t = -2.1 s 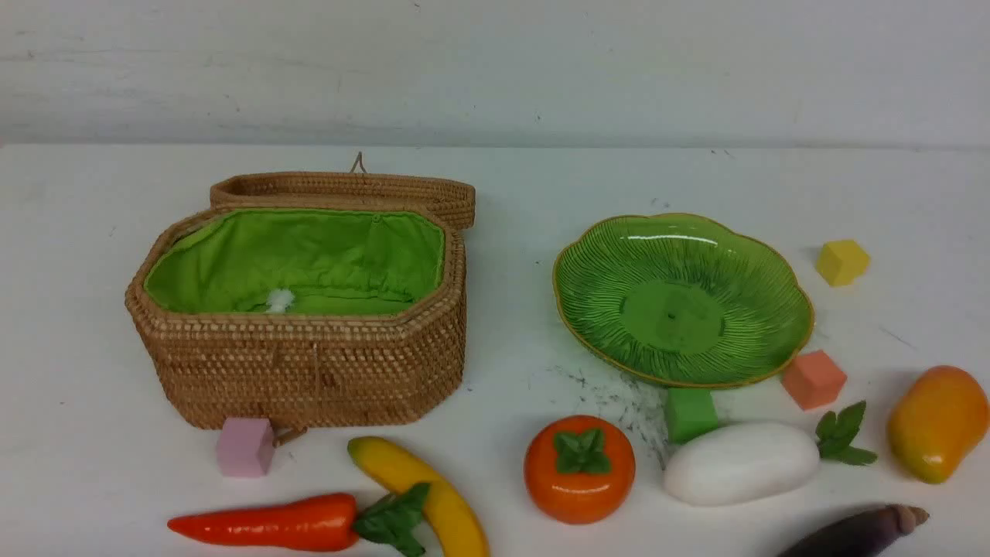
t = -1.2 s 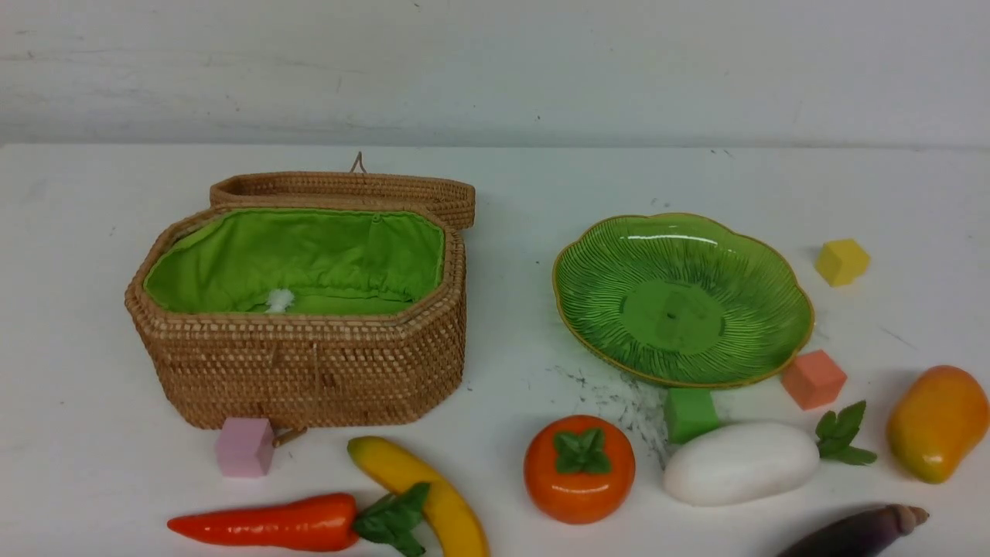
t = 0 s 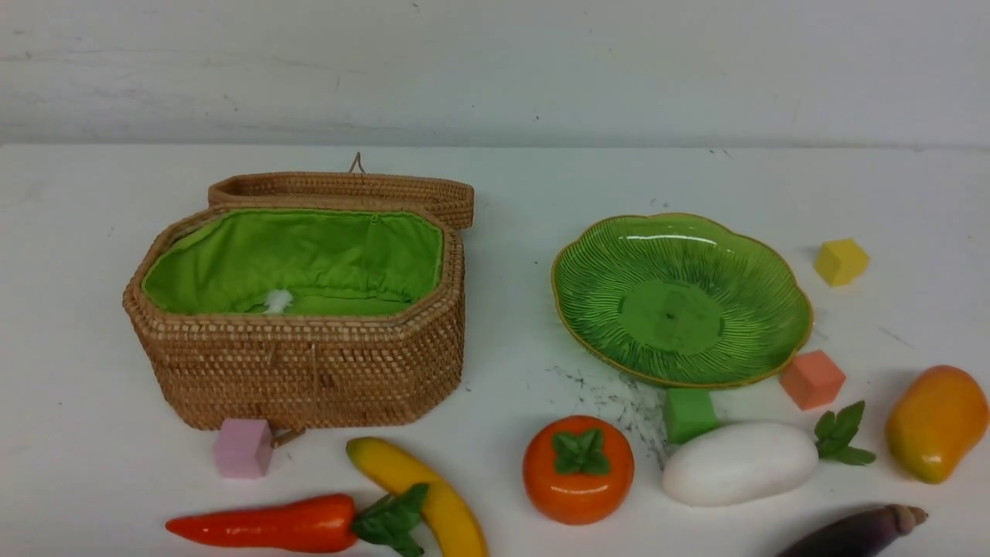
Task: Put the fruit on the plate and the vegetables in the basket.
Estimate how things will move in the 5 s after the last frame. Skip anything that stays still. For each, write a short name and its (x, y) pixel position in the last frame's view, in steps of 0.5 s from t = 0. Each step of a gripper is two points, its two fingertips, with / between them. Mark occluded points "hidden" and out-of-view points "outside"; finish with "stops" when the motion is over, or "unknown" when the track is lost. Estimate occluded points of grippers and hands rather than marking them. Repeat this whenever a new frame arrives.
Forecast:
red chili pepper with green leaves: (303, 523) (303, 523) (303, 523) (303, 523) (303, 523) (304, 524) (299, 517) (276, 431) (296, 243) (310, 266) (335, 310)
robot's left gripper: outside outside outside (196, 478)/(226, 494) (226, 479)/(233, 544) (284, 515)/outside (285, 531)/outside (222, 455)/(227, 503) (244, 198)/(249, 242) (267, 203)/(277, 253) (231, 257)/(272, 323)

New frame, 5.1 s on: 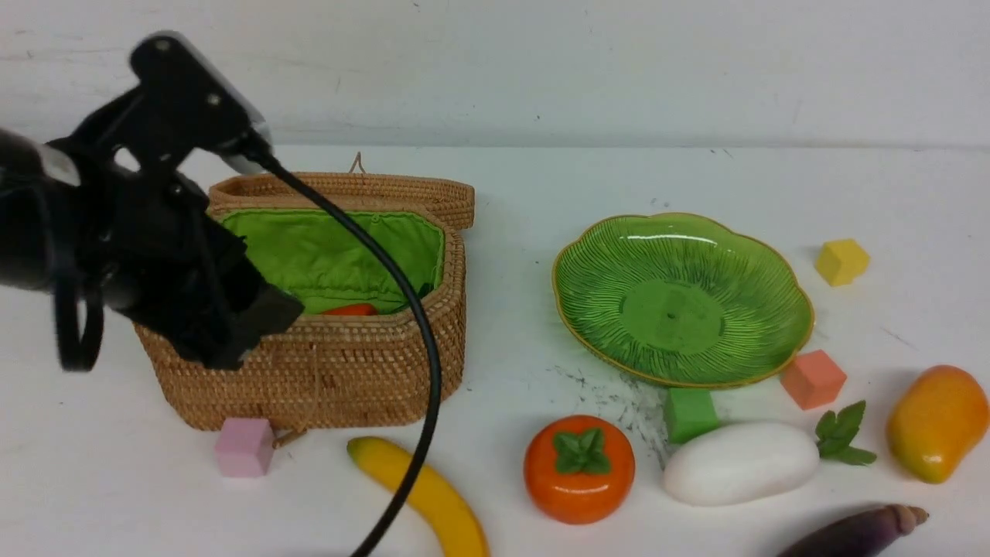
dark purple mangosteen: hidden hidden hidden hidden hidden hidden (390, 554) (548, 330) (647, 291) (642, 319) (638, 323)
robot's left gripper: (237, 262)/(282, 318) (276, 455)/(300, 480) (265, 451)/(294, 470) outside outside outside outside (520, 326)/(592, 334) (627, 289)/(689, 296) (621, 323)/(683, 327) (616, 328)/(682, 333)

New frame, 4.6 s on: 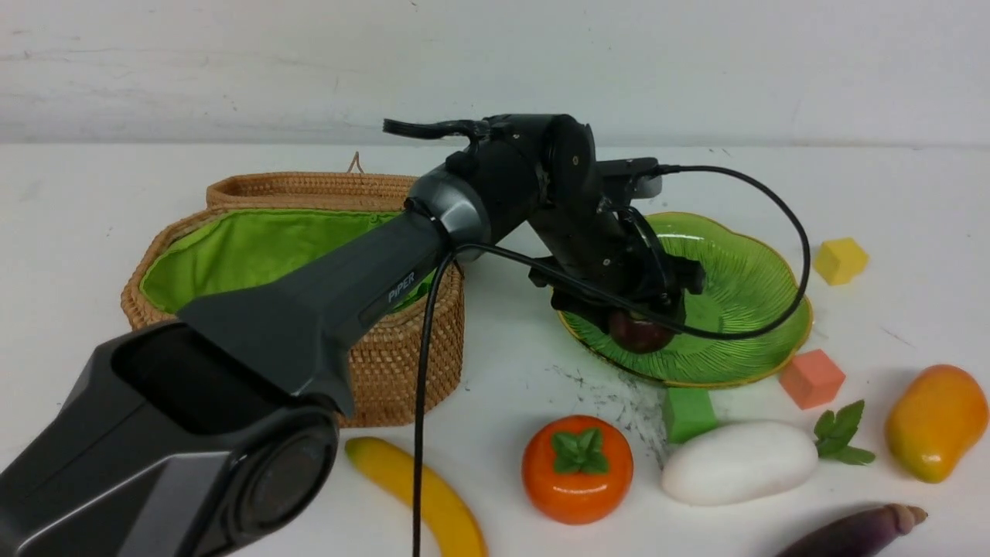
dark purple mangosteen: (640, 322) (638, 324) (658, 312) (695, 280) (689, 269) (679, 280) stops
robot's left gripper: (619, 323)/(684, 328) (615, 328)/(681, 333) (606, 317)/(675, 327) (612, 303)/(682, 316) (476, 208)/(545, 220) (331, 479)/(405, 493) (362, 494)/(431, 506) (394, 508)/(462, 505) (416, 493)/(476, 468) (418, 524)/(475, 500) (423, 527)/(462, 511)

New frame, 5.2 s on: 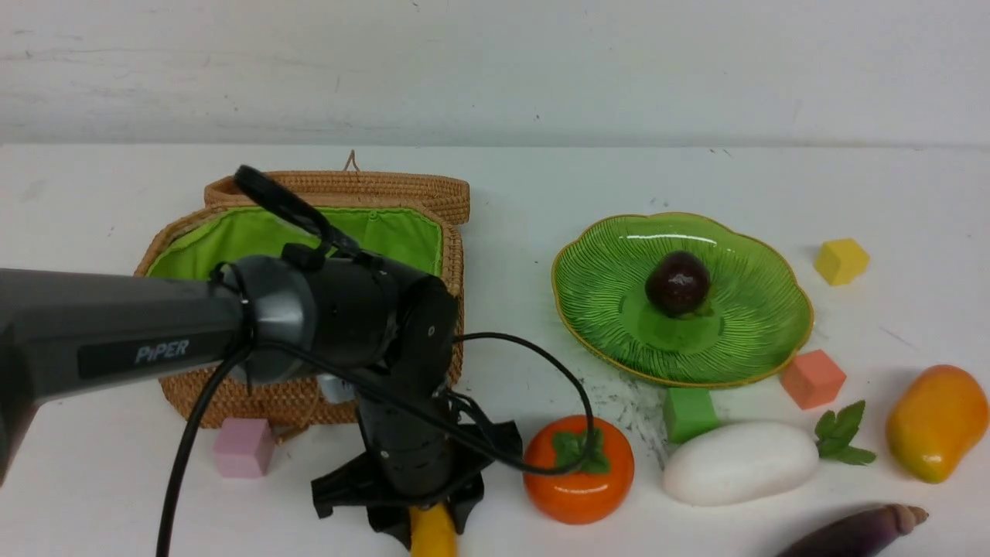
yellow banana: (425, 504) (486, 392) (547, 280) (654, 267) (726, 304) (701, 318) (688, 320) stops
robot's left gripper: (418, 542)/(459, 531) (424, 499)/(469, 507) (540, 280)/(579, 297) (647, 254)/(668, 285) (706, 299)/(717, 334) (690, 288)/(723, 345) (681, 280)/(730, 325) (544, 156)/(591, 187) (152, 354)/(196, 363) outside outside

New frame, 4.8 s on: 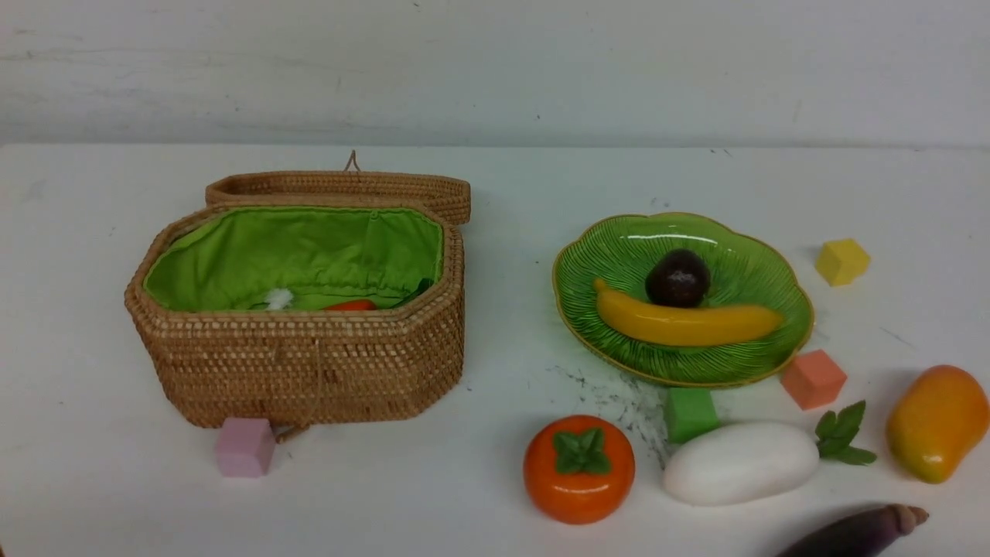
robot's left gripper: outside (152, 475)/(187, 487) (91, 400)/(130, 406) outside outside outside outside outside stops

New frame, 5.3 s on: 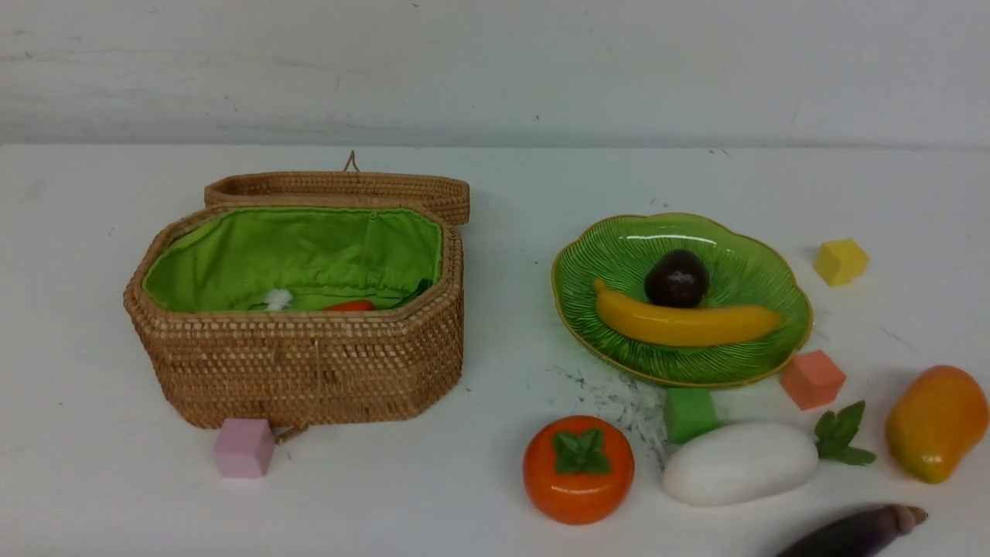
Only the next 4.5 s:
purple eggplant: (845, 540) (845, 540) (845, 540) (845, 540) hidden (936, 309) (729, 238) (463, 196) (359, 223) hidden
robot's right gripper: outside outside (972, 475)/outside (839, 510)/outside (821, 546)/outside (869, 427)/(921, 447) (687, 197)/(730, 190) (382, 195)/(419, 176) (307, 235)/(334, 207) (303, 276)/(348, 227)

